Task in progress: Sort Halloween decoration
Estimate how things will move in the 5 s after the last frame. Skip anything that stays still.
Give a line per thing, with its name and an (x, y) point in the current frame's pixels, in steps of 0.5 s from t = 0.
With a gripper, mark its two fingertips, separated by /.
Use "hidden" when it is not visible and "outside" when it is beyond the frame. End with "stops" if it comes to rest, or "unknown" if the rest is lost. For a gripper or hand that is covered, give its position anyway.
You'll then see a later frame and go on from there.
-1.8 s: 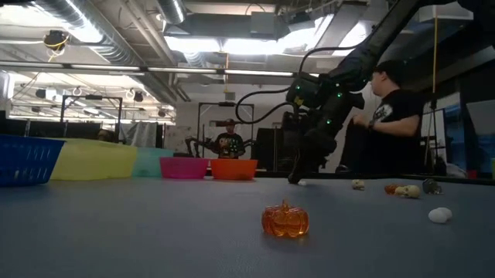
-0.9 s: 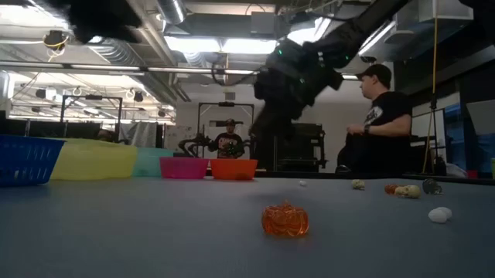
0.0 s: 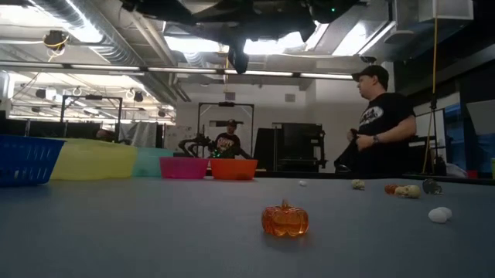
dark translucent pumpkin: (189, 24) (193, 12) (195, 11) (195, 11) (195, 11) (162, 91) (94, 175) (69, 178) stops
robot's left gripper: (194, 23)/(197, 22) (201, 10)/(203, 10) (201, 13)/(204, 13) (202, 13)/(203, 13) (202, 13)/(203, 13) (202, 14)/(203, 14) (199, 18)/(201, 17) (194, 47)/(195, 40) (111, 115)/(111, 110) (111, 133)/(113, 126) (88, 159)/(84, 156)
robot's right gripper: (194, 20)/(194, 31) (192, 10)/(192, 20) (191, 6)/(191, 17) (191, 6)/(191, 17) (191, 6)/(191, 17) outside/(191, 22) outside/(204, 21) outside/(224, 11) outside/(244, 16) (255, 19)/(251, 43) (255, 20)/(250, 44)

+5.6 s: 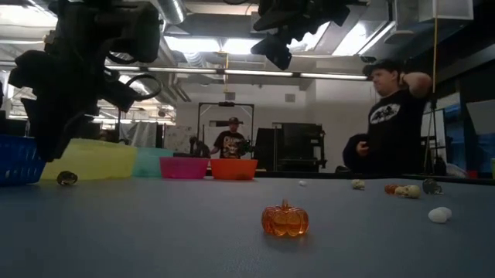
dark translucent pumpkin: (67, 178) (67, 178) (67, 178) (68, 178) (69, 178) (70, 178) (72, 178) (73, 178) (74, 178) stops
robot's left gripper: (54, 159)/(46, 160) (75, 162)/(69, 162) (71, 175)/(64, 179) (69, 180)/(63, 183) (69, 180)/(65, 183) (70, 181)/(66, 183) (70, 181)/(67, 182) (76, 180)/(73, 182) stops

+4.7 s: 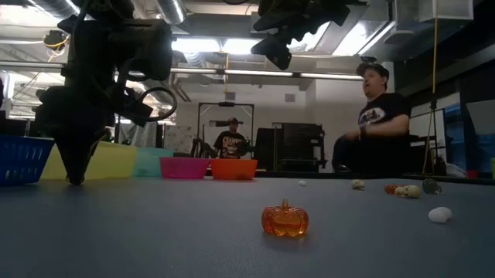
dark translucent pumpkin: (75, 178) (80, 175) (103, 161) (127, 147) (151, 133) stops
robot's left gripper: (76, 180)/(74, 182) (81, 177)/(79, 178) (125, 149)/(125, 149) (160, 128)/(160, 128) (152, 134)/(153, 134) stops
robot's right gripper: (255, 28)/(252, 51) (255, 28)/(252, 51) (255, 29)/(252, 51) (280, 17)/(274, 41) (326, 24)/(319, 43) (327, 27)/(319, 45) (348, 33)/(341, 53) (360, 37)/(352, 57) (391, 105)/(375, 115) (413, 171)/(392, 173) (399, 181)/(381, 180)

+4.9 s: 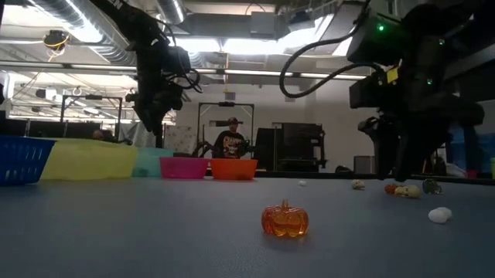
dark translucent pumpkin: (155, 134) (155, 134) (151, 146) (143, 172) stops
orange translucent pumpkin: (392, 189) (392, 189) (391, 189) (390, 189) (389, 189) (341, 155) (295, 121) (279, 98) (266, 73) (264, 69) (263, 67)
robot's left gripper: (151, 132)/(157, 134) (151, 132)/(157, 134) (152, 132)/(158, 134) (154, 132)/(160, 134) (154, 132)/(160, 134) (154, 132)/(160, 134) (184, 130)/(190, 128) (240, 98)/(247, 87) (261, 78)/(268, 64) (263, 76)/(271, 62) (265, 73)/(269, 65)
robot's right gripper: (397, 181)/(380, 180) (402, 186)/(384, 185) (403, 199)/(384, 196) (398, 198)/(388, 197) (397, 197)/(387, 196) (356, 165)/(348, 166) (290, 123)/(290, 123) (275, 102)/(278, 101) (262, 76)/(266, 76) (258, 68)/(262, 69) (258, 68)/(262, 69)

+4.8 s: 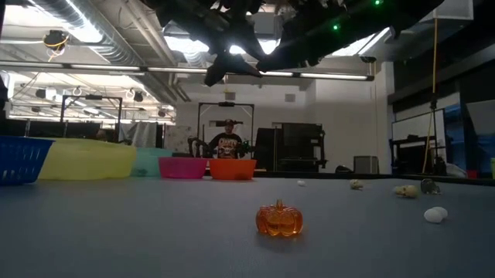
orange translucent pumpkin: (263, 67) (262, 68) (262, 68) (261, 70) (195, 82) hidden hidden hidden hidden hidden hidden
robot's left gripper: (264, 75)/(270, 63) (266, 71)/(268, 68) (266, 71)/(268, 68) (265, 73)/(267, 70) (205, 86)/(206, 82) outside outside outside outside outside outside
robot's right gripper: (258, 68)/(262, 69) (258, 69)/(262, 69) (257, 68)/(262, 69) (254, 64)/(262, 66) (284, 44)/(289, 47) (291, 55)/(295, 58) (295, 62)/(300, 66) (295, 62)/(300, 66) (295, 62)/(300, 66) (296, 64)/(300, 67) (305, 75)/(306, 78)

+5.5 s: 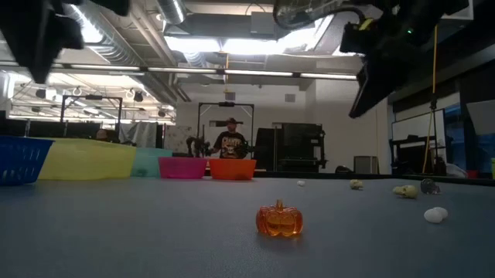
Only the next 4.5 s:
small beige skull: (357, 185) (357, 185) (357, 185) (355, 185) (353, 184) (350, 184) (350, 184) (344, 184) (295, 148) (263, 89)
robot's left gripper: (34, 82)/(19, 62) (95, 93)/(89, 80) (100, 93)/(92, 81) (103, 92)/(95, 79) (103, 92)/(96, 78) (103, 92)/(96, 78) (108, 92)/(101, 80) (113, 93)/(108, 81) (140, 85)/(136, 72) (229, 36)/(225, 31)
robot's right gripper: (355, 116)/(352, 118) (353, 148)/(350, 144) (356, 163)/(349, 163) (359, 189)/(351, 186) (355, 190)/(350, 188) (351, 189)/(348, 188) (350, 189)/(348, 188) (345, 188)/(343, 188) (298, 157)/(297, 159) (260, 85)/(258, 92)

